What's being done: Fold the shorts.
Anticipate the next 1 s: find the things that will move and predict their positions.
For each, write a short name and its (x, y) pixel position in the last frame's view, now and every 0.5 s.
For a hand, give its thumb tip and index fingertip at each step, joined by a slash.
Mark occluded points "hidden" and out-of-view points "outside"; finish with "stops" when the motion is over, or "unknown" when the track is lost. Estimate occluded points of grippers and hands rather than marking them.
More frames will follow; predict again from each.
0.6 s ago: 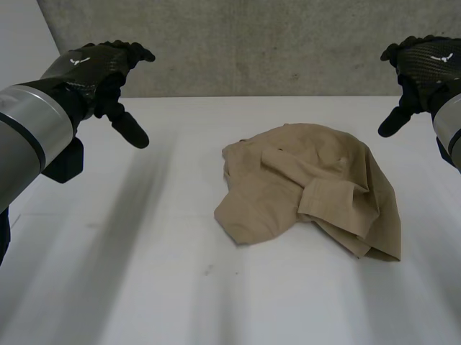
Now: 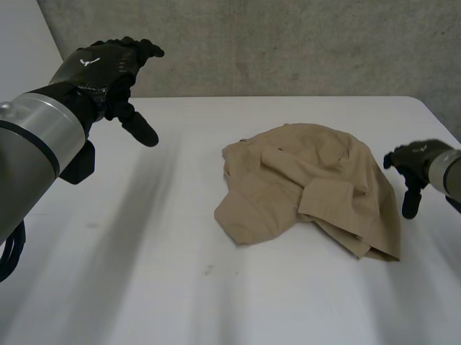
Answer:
khaki shorts: (311, 188) (283, 202) (246, 224)
left black robot hand: (153, 142)/(162, 54) (151, 134)/(158, 43) (147, 125)/(153, 32)
right black robot hand: (408, 215)/(385, 166) (291, 233)/(274, 201) (210, 255)/(179, 183)

